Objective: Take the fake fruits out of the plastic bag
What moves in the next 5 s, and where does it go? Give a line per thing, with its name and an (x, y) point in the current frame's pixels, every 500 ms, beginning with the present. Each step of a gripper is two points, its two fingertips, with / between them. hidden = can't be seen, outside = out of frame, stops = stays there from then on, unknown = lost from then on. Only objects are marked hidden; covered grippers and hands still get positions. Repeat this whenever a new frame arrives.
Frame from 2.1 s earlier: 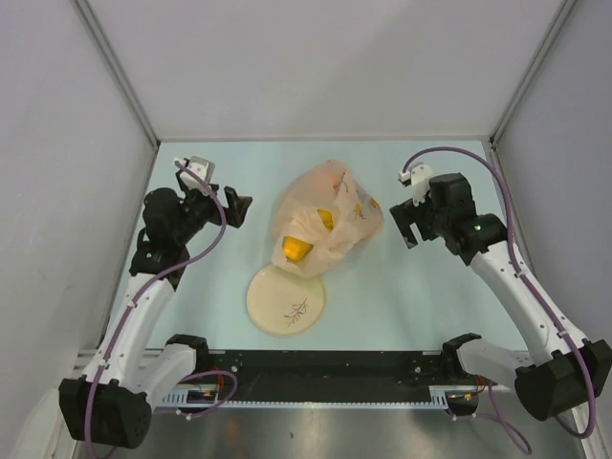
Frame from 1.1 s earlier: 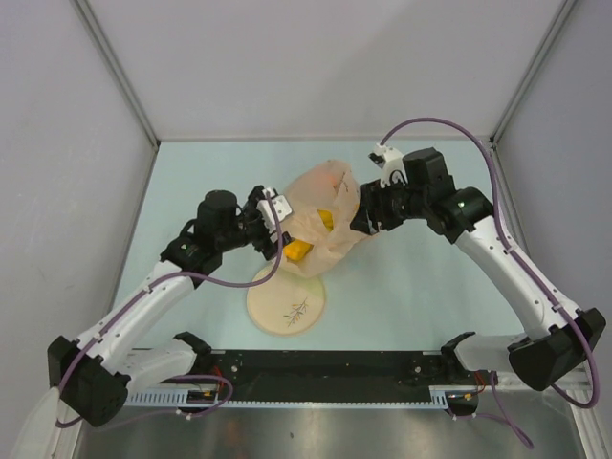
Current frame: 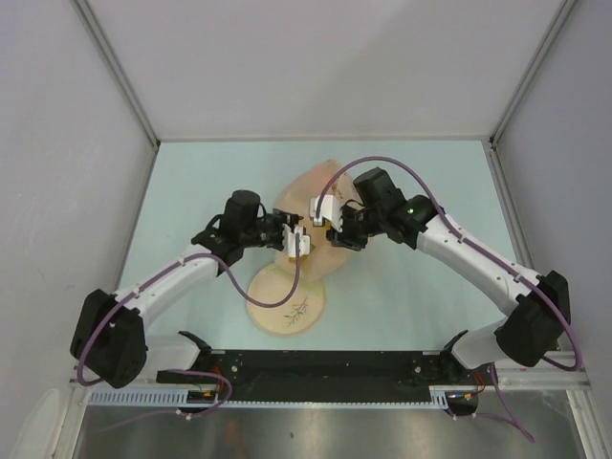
translucent plastic bag: (325, 218) (341, 173) (344, 130) (327, 178) (326, 180) (331, 178) (334, 177) (328, 179) (322, 179) stops
yellow banana bunch: hidden hidden (314, 132) (322, 189) (322, 190) hidden (315, 186) (310, 197) (303, 195) (307, 188) (306, 187)
yellow bell pepper: (296, 249) hidden hidden (349, 190) (349, 190) (349, 190) (346, 189) (346, 192) stops
orange fruit: (330, 180) hidden (327, 124) hidden hidden hidden (312, 174) (308, 181) (299, 180) hidden hidden
robot's left gripper: (304, 219)/(303, 234) (306, 100)/(306, 100) (296, 122)/(296, 122) (282, 186)/(301, 200) (310, 192)/(324, 218) (322, 197)/(322, 197) (296, 175)/(296, 175) (280, 199)/(280, 199) (267, 203)/(267, 203) (267, 196)/(267, 196) (266, 168)/(269, 168)
robot's right gripper: (333, 243)/(334, 234) (370, 125)/(370, 125) (397, 104)/(397, 104) (369, 196)/(386, 174) (344, 193)/(355, 183) (353, 194)/(362, 190) (337, 198)/(345, 191) (309, 183)/(316, 169) (310, 197)/(312, 175) (314, 197)/(315, 189) (312, 179)/(314, 170)

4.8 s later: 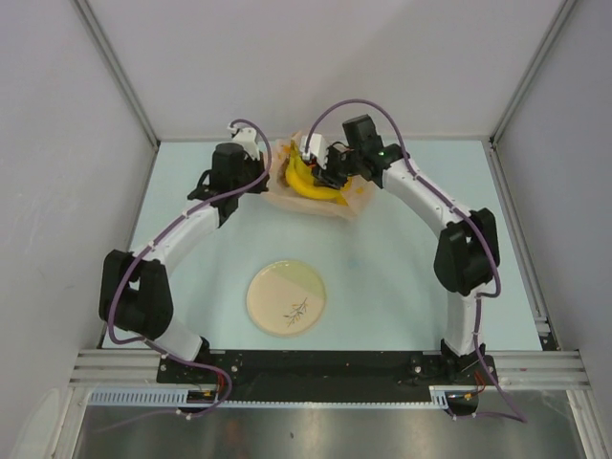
translucent plastic bag: (318, 180) (316, 177) (317, 177) (317, 177) (317, 177) (317, 177) (317, 177) (325, 178) (332, 179) stops
yellow banana bunch: (311, 180) (297, 213) (284, 297) (278, 306) (268, 308) stops
robot's left gripper: (267, 175)/(267, 175) (238, 158)/(268, 159) (173, 159)/(211, 159) (159, 187)/(198, 185) (166, 188)/(203, 187) (175, 184)/(211, 185) (217, 174)/(247, 183) (266, 169)/(276, 173) (297, 195)/(297, 195) (299, 201)/(299, 201) (302, 195)/(302, 195)
robot's right gripper: (315, 183)/(317, 174) (301, 224)/(301, 214) (278, 306)/(281, 298) (268, 305)/(273, 300) (256, 311)/(267, 299) (258, 297)/(275, 277) (306, 207)/(317, 200) (336, 197)/(349, 189) (345, 189)/(364, 173) (341, 193)/(359, 175) (342, 174)/(349, 167)

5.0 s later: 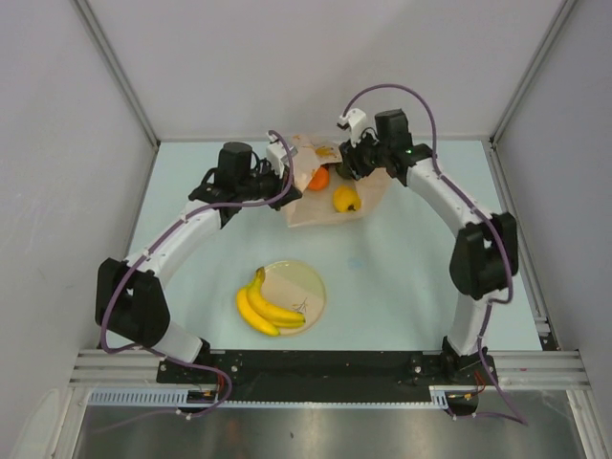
yellow bell pepper: (346, 199) (346, 199) (343, 190) (340, 180) (335, 169) (316, 205) (296, 241) (277, 271) stops
robot's left gripper: (302, 195)/(302, 195) (303, 194)/(303, 194) (303, 190)/(303, 190) (305, 193)/(305, 193) (308, 188)/(308, 188) (270, 169)/(295, 185) (225, 175)/(253, 188) (220, 179)/(248, 191) (222, 175)/(250, 186) (270, 182)/(291, 204) (318, 192)/(320, 195)
robot's right gripper: (341, 171)/(348, 163) (318, 200)/(323, 190) (335, 205)/(356, 188) (348, 201)/(362, 190) (336, 182)/(351, 165) (314, 275)/(319, 252) (292, 286)/(295, 264) (283, 283)/(285, 261) (290, 285)/(292, 253) (336, 229)/(347, 204) (337, 207)/(347, 197)

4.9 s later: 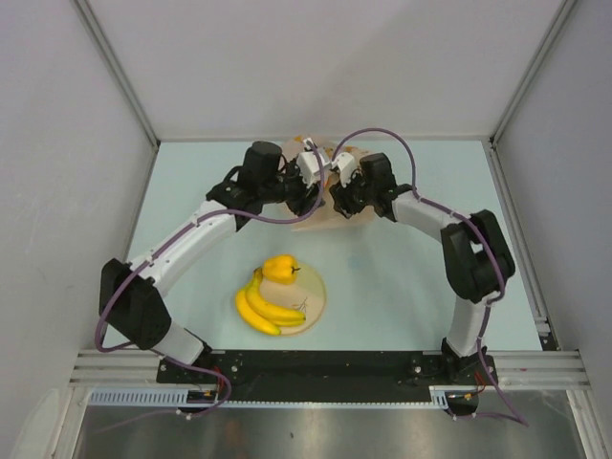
translucent plastic bag: (330, 183) (338, 189) (339, 191) (335, 192) (336, 190) (340, 186) stops
orange fruit: hidden hidden hidden hidden hidden hidden (345, 198) (336, 203) (338, 201) (344, 193) (352, 185)
dark purple grapes: hidden hidden hidden hidden hidden hidden (344, 174) (334, 182) (333, 185) (332, 182) hidden
robot's left gripper: (315, 187)/(323, 201) (321, 186)/(321, 186) (312, 169)/(326, 198) (321, 210)/(337, 235) (323, 219)/(324, 220) (329, 184)/(329, 184) (322, 178)/(322, 178) (311, 205)/(311, 205) (312, 201)/(312, 201) (312, 199)/(312, 199) (311, 189)/(314, 195)
robot's right gripper: (336, 208)/(346, 197) (383, 228)/(393, 221) (355, 206)/(365, 198) (352, 204)/(364, 198) (359, 204)/(374, 199) (398, 234)/(412, 231) (370, 209)/(382, 202) (354, 191)/(362, 185) (333, 210)/(355, 198) (336, 205)/(350, 197) (349, 189)/(360, 172)

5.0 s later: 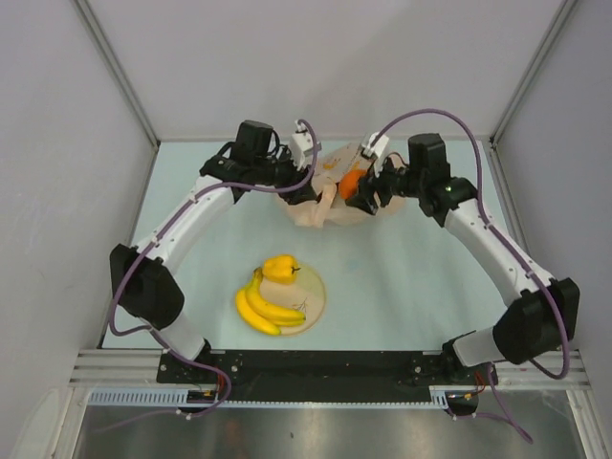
orange fruit: (353, 185) (324, 271) (307, 284) hidden hidden (308, 301) (307, 301) (293, 295) (283, 295) stops
robot's left gripper: (307, 182)/(316, 196) (238, 166)/(261, 192) (214, 184)/(240, 206) (218, 184)/(243, 206) (221, 191)/(245, 211) (223, 193)/(246, 213) (223, 194)/(247, 214) (225, 195)/(248, 214) (222, 195)/(245, 213) (220, 191)/(246, 208) (270, 199)/(288, 226)
robot's right gripper: (347, 201)/(357, 182) (327, 287)/(327, 264) (309, 296)/(312, 276) (313, 292)/(318, 271) (315, 316)/(317, 283) (321, 313)/(325, 283) (320, 316)/(322, 289) (310, 303)/(310, 289) (300, 308)/(300, 295) (305, 308)/(304, 287) (349, 231)/(365, 199)

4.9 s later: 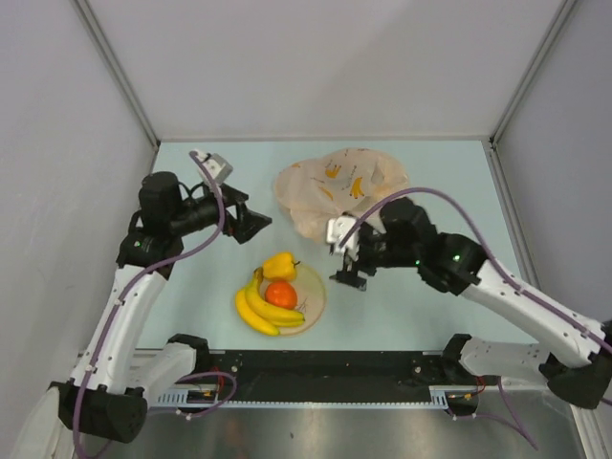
translucent plastic bag: (342, 189) (342, 189) (340, 189) (342, 194) (344, 201) (349, 194) (354, 186) stops
green avocado: hidden hidden hidden hidden hidden hidden (368, 189) hidden hidden hidden (401, 173)
robot's left gripper: (249, 197)/(271, 218) (329, 196)/(338, 233) (344, 218)/(344, 218) (308, 194)/(308, 194) (314, 197)/(314, 197) (322, 189)/(322, 189) (339, 203)/(339, 203) (339, 203)/(339, 203) (328, 197)/(328, 197) (324, 195)/(324, 195) (321, 199)/(321, 199)
robot's right gripper: (330, 275)/(334, 240) (375, 190)/(401, 173) (395, 186)/(404, 181) (407, 197)/(417, 191) (346, 201)/(350, 195) (360, 192)/(371, 187) (357, 175)/(381, 177) (363, 184)/(368, 184) (372, 168)/(378, 166) (354, 211)/(371, 203) (366, 188)/(381, 180)

